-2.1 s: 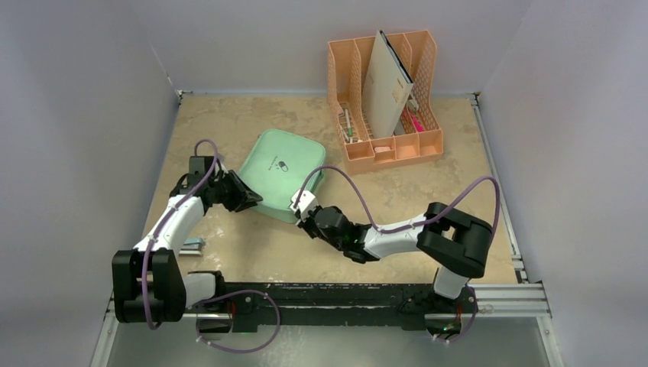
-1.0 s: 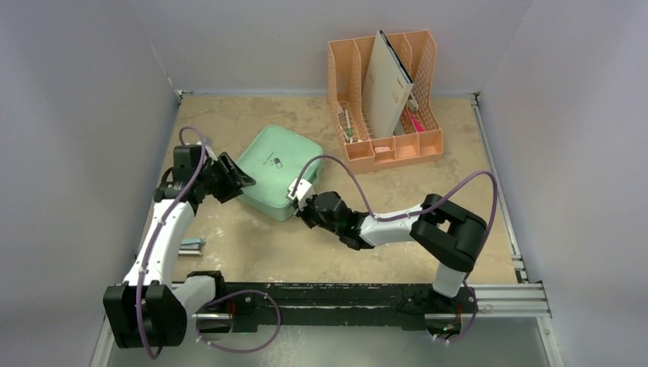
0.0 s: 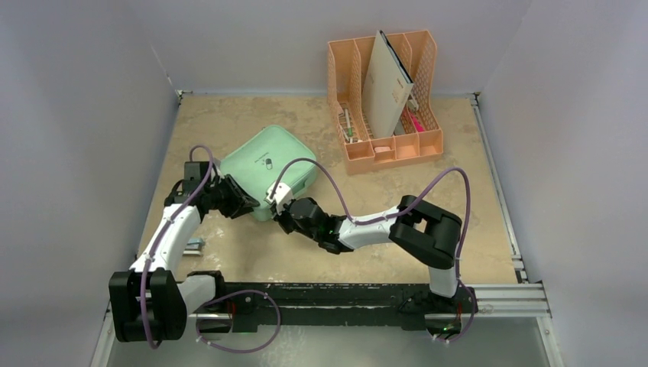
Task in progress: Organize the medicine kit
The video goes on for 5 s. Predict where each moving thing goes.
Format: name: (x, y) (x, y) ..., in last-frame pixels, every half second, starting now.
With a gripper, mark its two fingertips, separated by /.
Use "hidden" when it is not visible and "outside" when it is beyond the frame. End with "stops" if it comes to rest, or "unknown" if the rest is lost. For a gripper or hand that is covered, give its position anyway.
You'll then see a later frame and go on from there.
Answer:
mint green zippered medicine case: (269, 172) (269, 172) (269, 172) (268, 170) (268, 168) (267, 170) (266, 176) (264, 183) (260, 188) stops
robot's left gripper: (253, 207)/(257, 203) (252, 208)/(256, 204) (252, 208)/(255, 205) (250, 205)/(252, 202) (245, 198)/(248, 196) (239, 175)/(245, 170) (252, 194)/(260, 186) (259, 206)/(265, 195) (252, 217)/(258, 204) (253, 219)/(256, 210) (253, 218)/(255, 213)
robot's right gripper: (272, 212)/(272, 212) (276, 209)/(276, 209) (291, 198)/(291, 198) (307, 183)/(307, 183) (310, 180)/(310, 180) (305, 186)/(305, 186) (295, 202)/(295, 202) (283, 217)/(283, 217) (275, 224)/(275, 224) (275, 224)/(275, 224) (282, 226)/(282, 226)

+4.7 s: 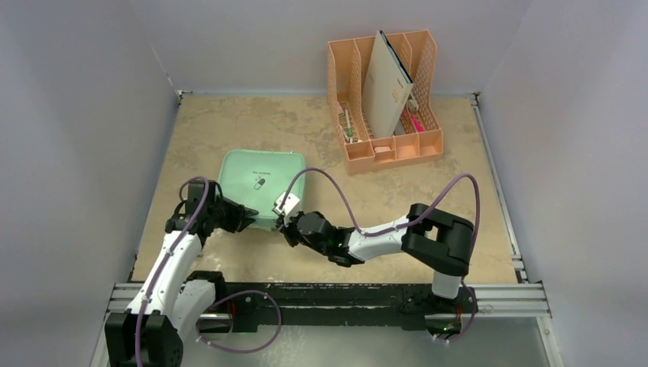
mint green zippered medicine case: (260, 189) (262, 188) (264, 184) (266, 181) (267, 179) (268, 176) (267, 174) (267, 170) (261, 172) (252, 177) (245, 181)
robot's left gripper: (253, 217)/(255, 212) (253, 216)/(255, 212) (255, 212)/(257, 207) (255, 207)/(257, 203) (255, 204)/(257, 200) (254, 203)/(256, 199) (252, 201)/(255, 197) (244, 193)/(247, 190) (220, 160)/(228, 153) (240, 199)/(250, 189) (247, 215)/(253, 199)
robot's right gripper: (276, 225)/(276, 225) (289, 223)/(289, 223) (305, 212)/(305, 212) (310, 202)/(310, 202) (315, 185)/(315, 185) (319, 168)/(319, 168) (320, 155)/(320, 155) (319, 156)/(319, 156) (313, 172)/(313, 172) (296, 191)/(296, 191) (288, 202)/(288, 202)

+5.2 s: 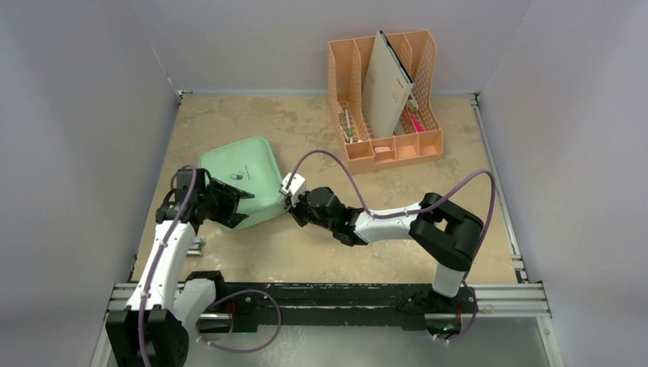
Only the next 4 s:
mint green zippered medicine case: (242, 182) (242, 182) (245, 180) (246, 179) (250, 175) (269, 171) (276, 171) stops
robot's left gripper: (247, 213)/(252, 196) (244, 219)/(247, 208) (247, 218)/(249, 212) (247, 218)/(249, 212) (246, 212)/(249, 206) (237, 188)/(247, 176) (242, 165)/(262, 156) (255, 164)/(271, 168) (258, 174)/(274, 177)
robot's right gripper: (284, 206)/(284, 206) (286, 206)/(286, 206) (291, 201)/(291, 201) (295, 193)/(295, 193) (295, 185)/(295, 185) (323, 176)/(324, 175) (328, 182)/(354, 164) (367, 185)/(397, 178) (371, 189)/(402, 183)

